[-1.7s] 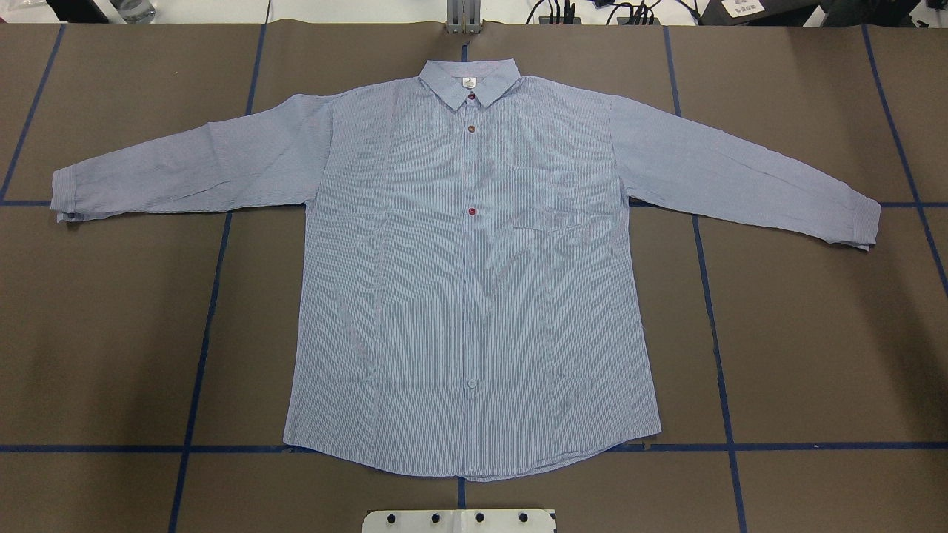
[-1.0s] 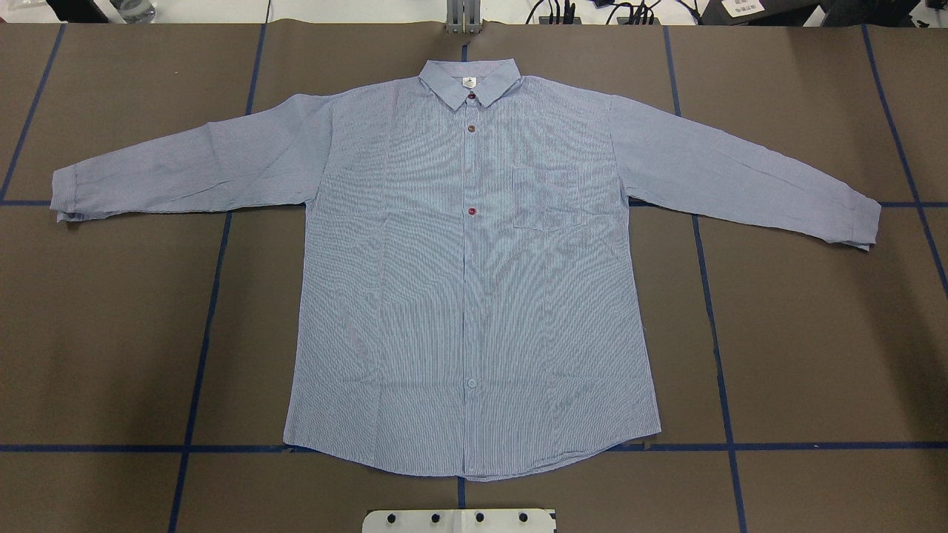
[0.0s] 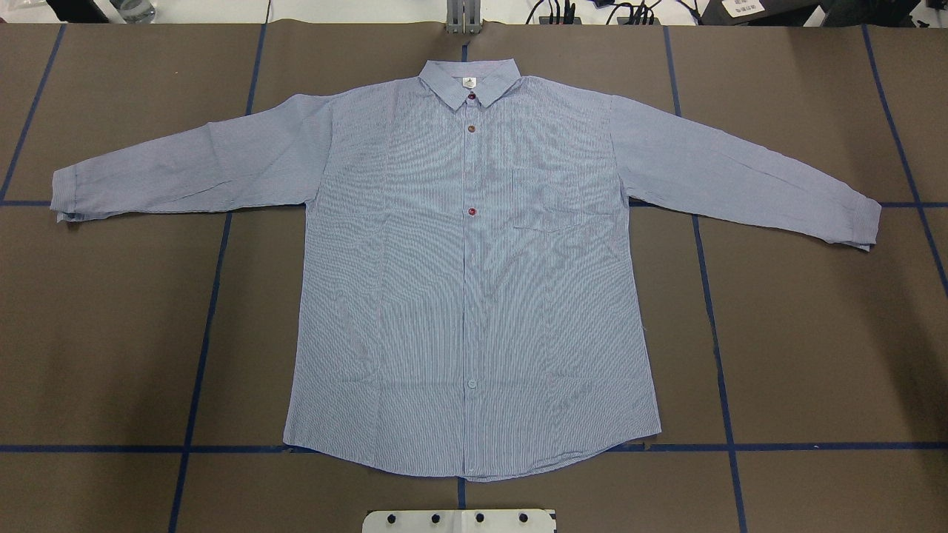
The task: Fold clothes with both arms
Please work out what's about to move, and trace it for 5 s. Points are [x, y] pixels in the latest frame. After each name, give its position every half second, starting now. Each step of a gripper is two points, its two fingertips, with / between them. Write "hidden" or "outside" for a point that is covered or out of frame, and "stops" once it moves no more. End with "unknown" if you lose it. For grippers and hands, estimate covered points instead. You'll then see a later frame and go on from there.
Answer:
robot's right gripper: outside [926, 248]/outside [887, 242]/[940, 245] [866, 240]/[916, 249] [853, 228]/[903, 241] [843, 221]/[891, 239] [845, 225]/[890, 243] [848, 228]/[882, 241] [853, 231]/[873, 239] [861, 235]/[861, 235] [859, 224]/[859, 224]

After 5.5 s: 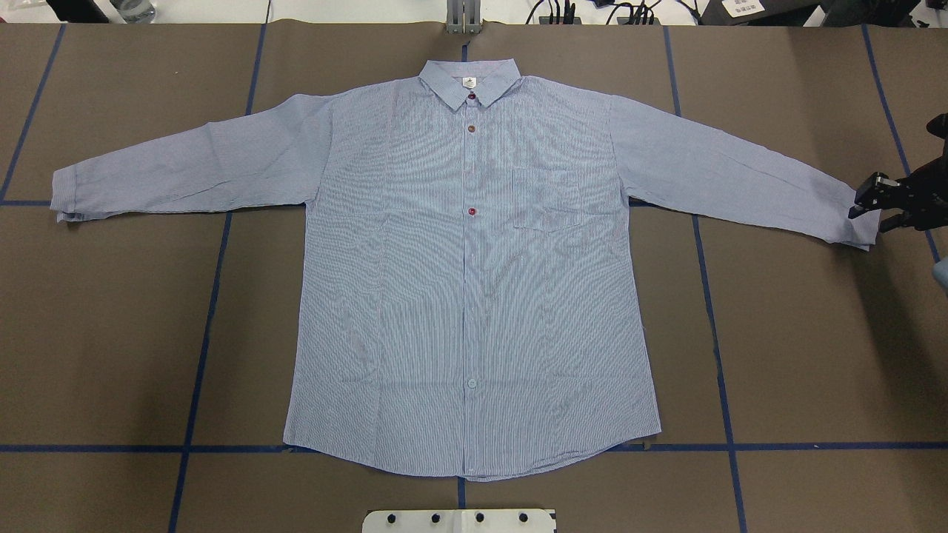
light blue striped shirt: [468, 255] [468, 255] [468, 255] [468, 255] [467, 255] [465, 255] [460, 255] [451, 257] [444, 258] stops
robot's right gripper: [850, 215]/[879, 228] [850, 216]/[883, 230] [853, 219]/[884, 232] [857, 222]/[876, 230] [861, 221]/[862, 222] [852, 196]/[853, 196] [783, 151]/[784, 151] [633, 140]/[634, 141] [533, 138]/[534, 139] [471, 135]/[472, 135] [444, 137]/[445, 138]

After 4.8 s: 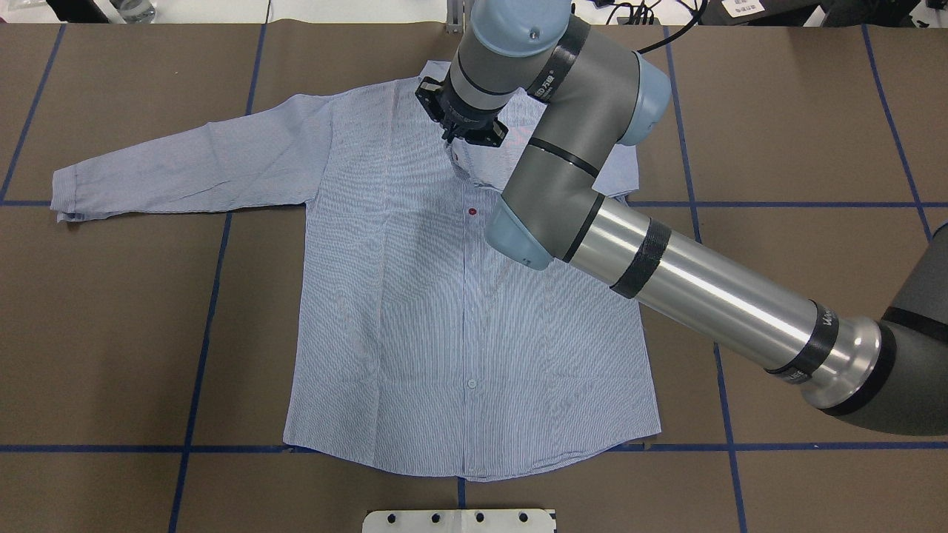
robot's left gripper: outside outside outside outside outside outside outside outside outside [2, 159]/[50, 158] [31, 181]/[67, 178]
robot's right gripper: [449, 136]/[450, 137] [436, 138]/[437, 139] [417, 130]/[418, 131] [409, 123]/[410, 124] [404, 117]/[404, 118] [399, 113]/[400, 114] [383, 108]/[409, 127] [381, 98]/[427, 136] [447, 112]/[492, 150] [532, 122]/[576, 161] [547, 124]/[590, 163]

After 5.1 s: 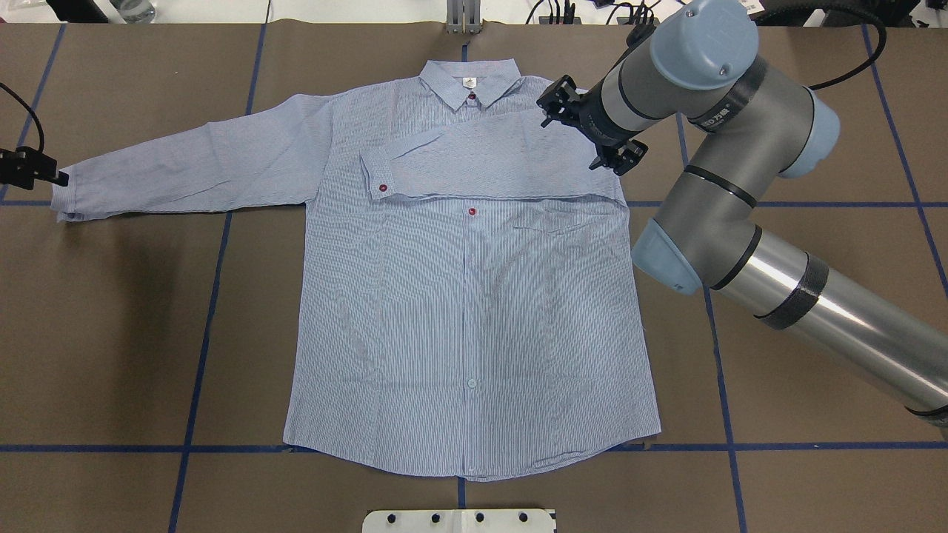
light blue striped shirt: [438, 261] [438, 261] [438, 261] [439, 261] [441, 261] [448, 262] [458, 266] [468, 271] stops
robot's left gripper: [32, 185]/[66, 182] [36, 194]/[66, 191] [49, 203]/[73, 201] [59, 206]/[65, 205] [83, 193]/[83, 193] [150, 134]/[151, 134] [296, 131]/[297, 131] [431, 157]/[432, 156] [495, 143]/[496, 143] [523, 165]/[523, 165] [541, 191]/[542, 191]
robot's right gripper: [547, 125]/[591, 163] [547, 125]/[591, 163] [545, 126]/[590, 164] [542, 127]/[587, 164] [546, 121]/[590, 159] [586, 101]/[631, 140] [652, 107]/[700, 141] [694, 111]/[743, 142] stops

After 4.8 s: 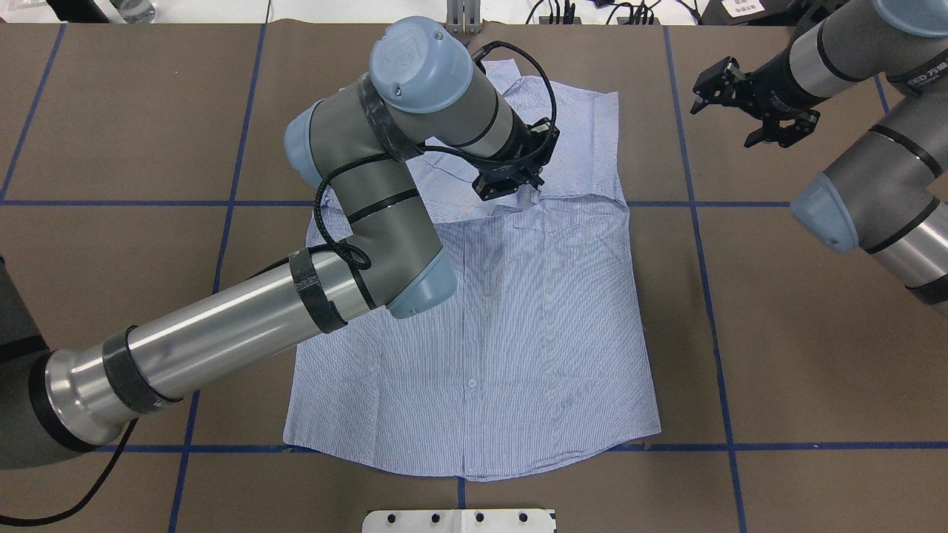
robot's left gripper: [536, 183]/[536, 182] [547, 198]/[548, 198] [548, 207]/[574, 185] [521, 213]/[570, 174] [406, 242]/[456, 214] [370, 243]/[420, 220] stops
robot's right gripper: [695, 111]/[744, 141] [698, 113]/[747, 144] [707, 119]/[756, 150] [692, 170]/[741, 200] [646, 287]/[695, 322] [638, 392]/[685, 431] [640, 417]/[682, 458] [641, 422]/[680, 462] [643, 424]/[679, 460] [648, 430]/[669, 450] [654, 435]/[660, 442]

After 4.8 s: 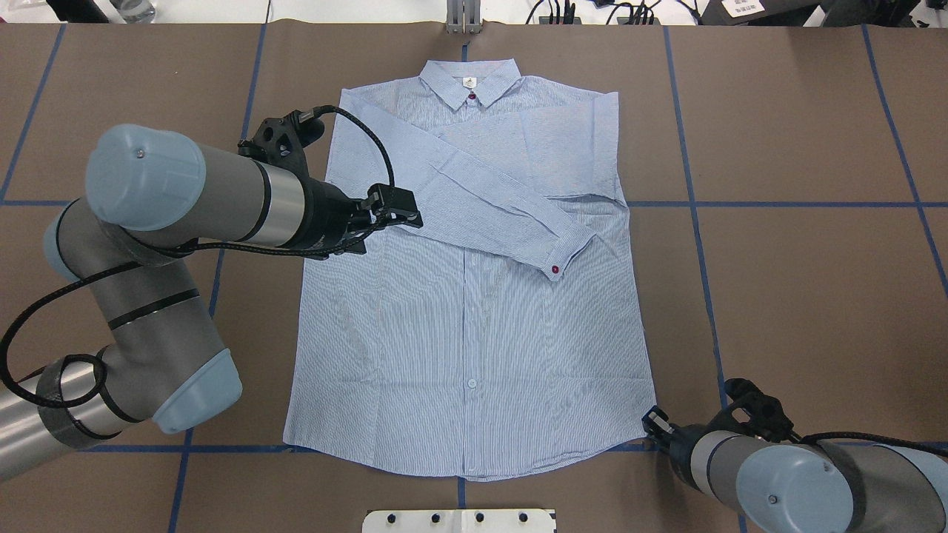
robot's left gripper: [366, 245]/[418, 221] [366, 245]/[418, 221] [359, 247]/[410, 223] [356, 249]/[407, 225] [355, 250]/[407, 226] [356, 250]/[407, 226] [356, 250]/[407, 226] [356, 250]/[407, 226] [356, 251]/[407, 227] [356, 251]/[407, 227] [346, 257]/[397, 232]
robot's right gripper: [651, 432]/[664, 446] [658, 437]/[658, 437] [660, 435]/[660, 435] [654, 431]/[662, 439] [644, 418]/[677, 453] [643, 421]/[671, 452] [644, 424]/[670, 451] [651, 433]/[655, 437] [651, 433]/[651, 433] [653, 427]/[653, 427] [650, 421]/[653, 424]

